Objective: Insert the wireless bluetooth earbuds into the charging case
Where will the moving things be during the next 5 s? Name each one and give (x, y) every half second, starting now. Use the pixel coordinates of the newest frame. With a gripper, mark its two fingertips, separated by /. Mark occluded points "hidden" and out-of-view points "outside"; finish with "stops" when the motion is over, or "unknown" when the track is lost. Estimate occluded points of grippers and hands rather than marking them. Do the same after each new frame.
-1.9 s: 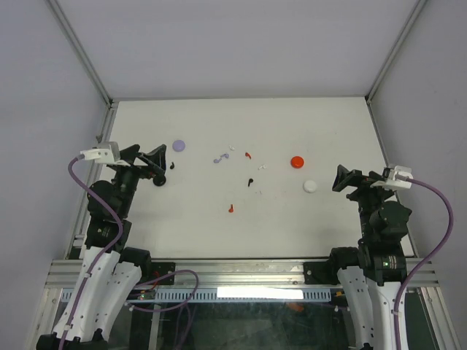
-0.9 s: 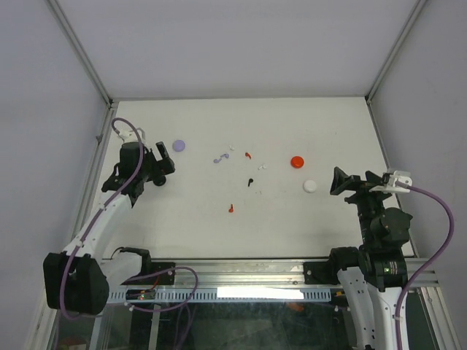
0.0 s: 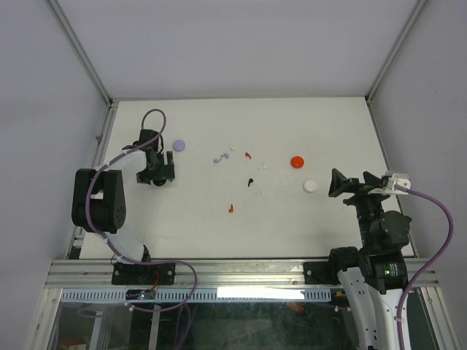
black charging case: (159, 180) (161, 179) (179, 175) hidden hidden hidden hidden hidden (252, 186) (254, 183) (255, 179)
robot's left gripper: (151, 183)/(171, 180) (156, 181)/(169, 179) (175, 173)/(187, 175) (205, 168)/(215, 176) (234, 174)/(240, 187) (247, 178)/(249, 193) (252, 180)/(253, 195) (252, 180)/(253, 195) (246, 176)/(251, 199) (235, 165)/(244, 185) (244, 170)/(246, 179)
robot's right gripper: (334, 169)/(364, 171) (334, 169)/(363, 171) (316, 171)/(344, 169) (290, 181)/(308, 176) (272, 184)/(284, 181) (251, 189)/(260, 185) (245, 189)/(252, 186) (248, 187)/(252, 185) (252, 186)/(255, 184) (254, 183)/(257, 180) (256, 179)/(257, 176)

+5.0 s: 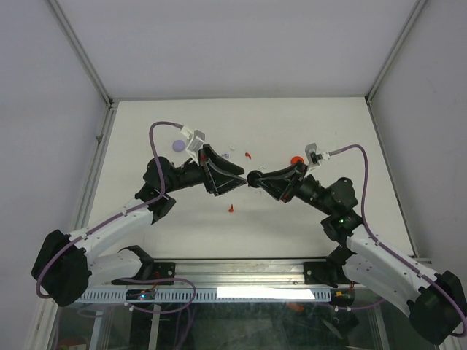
black charging case: (255, 179) (253, 179) (252, 180) (250, 179) (246, 180) (247, 185) (246, 189) (244, 191) (247, 195) stops
robot's left gripper: (244, 170)/(246, 179) (248, 172)/(249, 178) (249, 174)/(250, 178) (247, 176)/(248, 179) (242, 173)/(243, 177) (247, 182)/(247, 187) (247, 185)/(248, 190) (246, 183)/(247, 193) (241, 178)/(243, 196) (245, 178)/(248, 196) (246, 176)/(250, 191)
robot's right gripper: (256, 178)/(257, 176) (254, 178)/(255, 175) (253, 180)/(254, 176) (252, 186)/(257, 176) (253, 194)/(261, 173) (247, 196)/(250, 180) (247, 197)/(248, 188) (247, 195)/(247, 191) stops

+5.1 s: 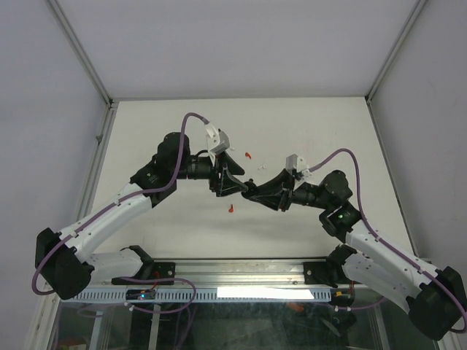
black charging case: (249, 191) (251, 191) (263, 185) (283, 175) (286, 177) (286, 177) (286, 178) (285, 179) (277, 178) (269, 177) (265, 173)
robot's left gripper: (244, 172)/(248, 186) (242, 169)/(247, 183) (227, 161)/(240, 175) (226, 169)/(244, 173) (241, 174)/(256, 179) (245, 177)/(255, 181) (247, 178)/(255, 181) (248, 179)/(252, 180) (241, 180)/(244, 181) (237, 158)/(241, 160) (245, 150)/(248, 152)
robot's right gripper: (250, 196)/(251, 191) (251, 196)/(252, 192) (264, 189)/(266, 185) (282, 181)/(285, 178) (283, 184)/(287, 181) (283, 183)/(287, 181) (283, 183)/(287, 181) (282, 185)/(286, 182) (275, 189)/(278, 186) (267, 183)/(271, 179) (263, 177)/(266, 173)

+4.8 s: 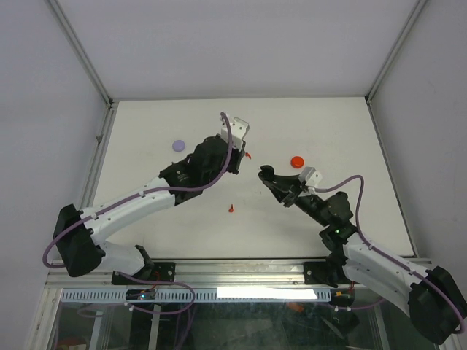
robot's left gripper: (240, 150)/(244, 152) (256, 156)/(259, 159) (266, 161)/(269, 164) (270, 164)/(273, 168) (272, 165)/(274, 169) (272, 166)/(275, 170) (273, 167)/(278, 175) (262, 164)/(277, 182) (235, 157)/(259, 176) (242, 159)/(255, 183) (249, 165)/(260, 189)
robot's right gripper: (264, 179)/(268, 175) (263, 177)/(265, 173) (263, 177)/(266, 173) (265, 177)/(267, 173) (265, 177)/(268, 173) (266, 177)/(269, 172) (268, 174)/(271, 170) (271, 172)/(275, 169) (273, 174)/(277, 170) (267, 177)/(269, 173) (264, 175)/(267, 171)

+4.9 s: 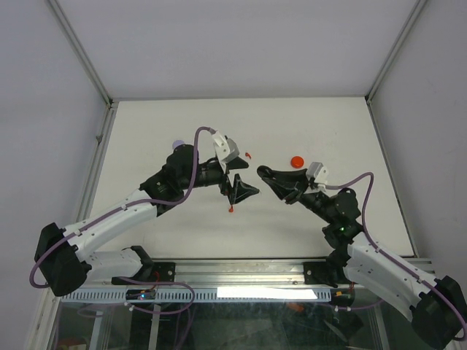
black charging case: (264, 172) (264, 170) (258, 179) (255, 187) (256, 187) (259, 180) (266, 173) (269, 172) stops
robot's left gripper: (248, 165)/(259, 189) (249, 160)/(259, 183) (251, 160)/(256, 183) (249, 159)/(254, 182) (249, 161)/(255, 183) (246, 158)/(253, 181) (211, 148)/(232, 160) (168, 156)/(192, 156) (165, 156)/(181, 155) (171, 162)/(181, 161) (184, 167)/(190, 167)
robot's right gripper: (264, 175)/(267, 171) (263, 175)/(266, 171) (260, 169)/(263, 165) (256, 193)/(258, 188) (256, 194)/(257, 189) (257, 188)/(259, 183) (265, 178)/(268, 174) (268, 178)/(271, 174) (269, 180)/(272, 176) stops

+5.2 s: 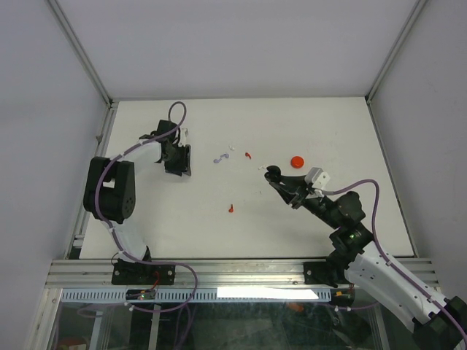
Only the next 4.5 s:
black charging case: (273, 174) (273, 174) (272, 174) (272, 174) (268, 175) (262, 176) (256, 175) (259, 169) stops
black earbud: hidden (176, 167) (176, 167) (175, 168) (182, 165) (191, 161) (204, 157) (230, 158) (245, 167) hidden
robot's left gripper: (182, 174)/(190, 174) (167, 167)/(178, 166) (169, 167)/(178, 166) (172, 167)/(177, 166) (176, 169)/(179, 168) (186, 157)/(189, 157) (201, 150)/(204, 151) (228, 148)/(231, 150) (246, 161)/(249, 164) (255, 160)/(257, 163)
robot's right gripper: (271, 180)/(274, 176) (271, 180)/(274, 176) (271, 180)/(274, 176) (271, 180)/(274, 176) (268, 184)/(271, 180) (262, 187)/(264, 183) (256, 181)/(258, 177) (258, 175)/(261, 171) stops

